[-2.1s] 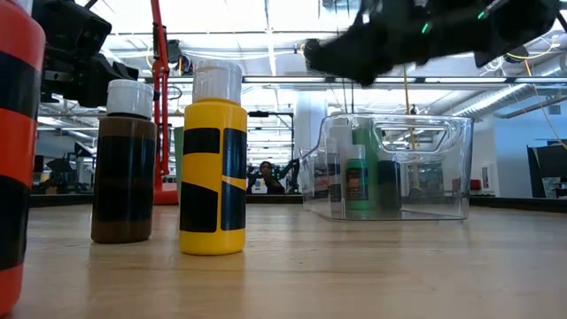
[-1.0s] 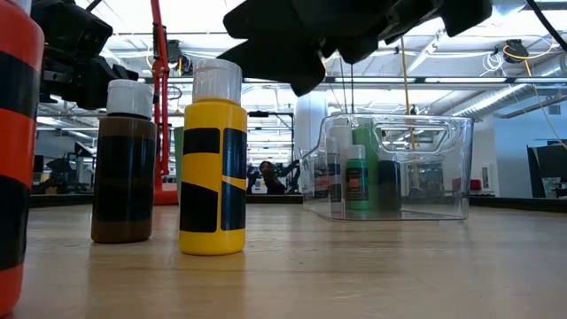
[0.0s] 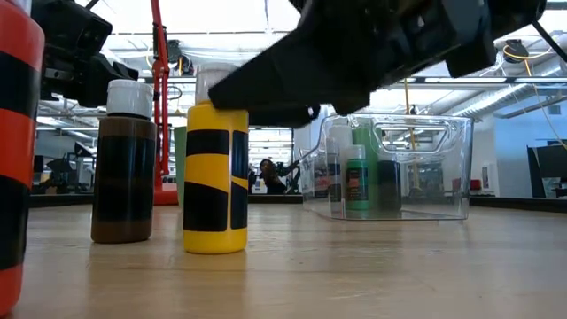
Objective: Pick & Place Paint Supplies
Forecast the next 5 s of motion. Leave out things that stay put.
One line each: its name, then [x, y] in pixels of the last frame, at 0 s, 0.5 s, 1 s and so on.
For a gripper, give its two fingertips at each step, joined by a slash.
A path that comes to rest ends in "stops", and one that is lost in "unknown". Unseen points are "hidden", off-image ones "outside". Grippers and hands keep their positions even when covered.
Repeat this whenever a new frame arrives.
yellow paint bottle: [216, 159] [221, 98] [305, 25] [355, 86] [359, 153] [358, 175] stops
robot's right gripper: [246, 90]/[235, 103] [243, 77]/[236, 86] outside [360, 50]/[360, 54] [350, 109]/[352, 111] [347, 128]/[350, 128] [339, 25]/[339, 39] outside outside/[150, 26] [153, 72]/[151, 94] [157, 88]/[156, 102]

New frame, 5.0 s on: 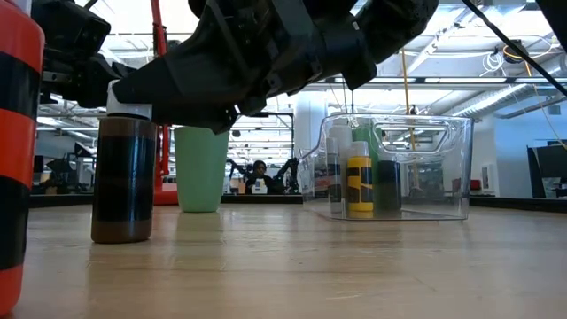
brown paint bottle: [125, 162] [167, 30] [378, 23] [385, 105] [384, 153] [386, 169] [390, 175] stops
robot's left gripper: [159, 95]/[158, 95] [159, 96]/[157, 96] [159, 96]/[158, 96] [160, 93]/[159, 93] [160, 92]/[159, 92] [160, 92]/[159, 92] [160, 92]/[159, 92] [160, 92]/[159, 92] [167, 73]/[166, 72] [173, 83]/[173, 82] [173, 83]/[173, 83]
robot's right gripper: [157, 88]/[156, 102] outside outside [393, 87]/[394, 90] [379, 108]/[381, 110] [379, 124]/[382, 125] [378, 124]/[382, 125] [374, 37]/[371, 46] [378, 54]/[378, 55] [392, 37]/[392, 37] [396, 67]/[396, 67]

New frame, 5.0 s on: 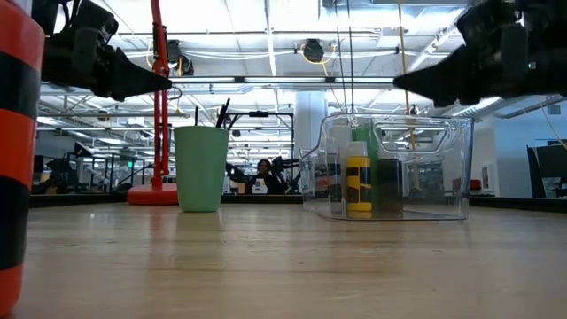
red paint bottle: [9, 149] [9, 149] [9, 149] [9, 149] [9, 149] [9, 149] [9, 149] [9, 149] [10, 149] [9, 149] [44, 142]
robot's left gripper: [173, 83]/[173, 83] [173, 83]/[173, 83] [173, 83]/[173, 83] [173, 80]/[173, 79] [171, 25]/[171, 24] outside outside [115, 2]/outside [68, 44]/outside [84, 16]/outside [105, 31]/outside
robot's right gripper: [396, 67]/[396, 67] [396, 65]/[396, 65] [396, 67]/[396, 67] [396, 73]/[396, 73] [396, 78]/[396, 78] [400, 81]/[400, 81] [405, 70]/[404, 70] [405, 72]/[405, 73] stops

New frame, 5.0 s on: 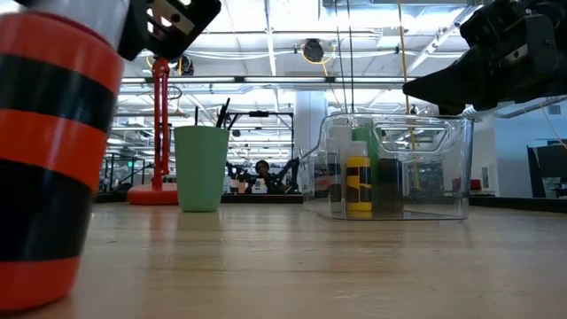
red paint bottle: [44, 142] [298, 2] [353, 43] [354, 109] [356, 163] [361, 168] [366, 173] stops
robot's left gripper: [105, 31]/outside outside [344, 16]/[348, 7] [354, 108]/[359, 105] [355, 140]/[360, 139] [353, 139]/[367, 135] [296, 64]/[297, 50] [189, 37]/[188, 36] [168, 58]/[168, 58] [171, 78]/[170, 78] [174, 67]/[173, 64]
robot's right gripper: [405, 75]/[405, 75] [405, 75]/[405, 76] [405, 78]/[405, 78] [410, 57]/[410, 57] [416, 50]/[416, 50] [416, 52]/[416, 52] [416, 54]/[416, 54] [416, 54]/[416, 55] [416, 54]/[416, 54] [416, 53]/[416, 54] [416, 43]/[416, 43]

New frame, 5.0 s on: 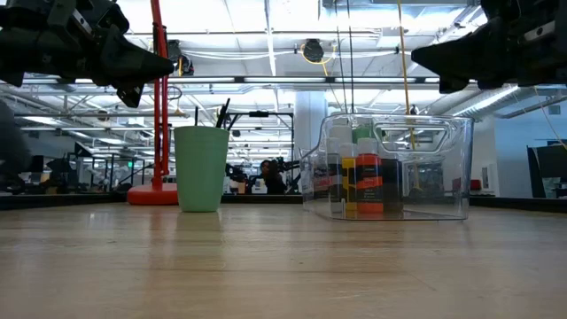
robot's left gripper: [174, 67]/[173, 64] [174, 67]/[173, 64] [174, 67]/[173, 64] [175, 62]/[174, 59] [176, 51]/[174, 48] outside outside outside outside outside outside

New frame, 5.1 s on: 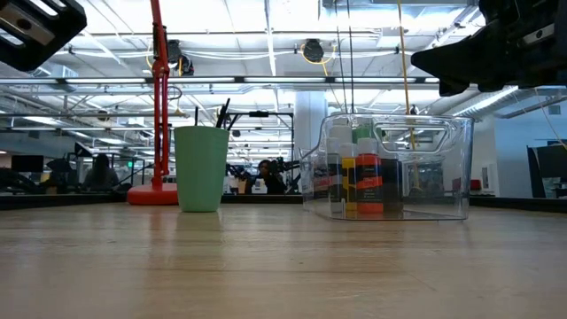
purple paint bottle: hidden hidden hidden [331, 25] [392, 102] [396, 159] [393, 168] [395, 176] stops
robot's left gripper: outside outside outside outside [391, 73]/[396, 71] [392, 129]/[397, 127] [390, 139]/[396, 138] [380, 94]/[392, 84] [218, 24]/[218, 16] outside outside
robot's right gripper: [416, 47]/[415, 47] [416, 47]/[415, 47] [416, 46]/[416, 46] [425, 24]/[425, 24] outside outside outside outside [455, 2]/[455, 2] stops

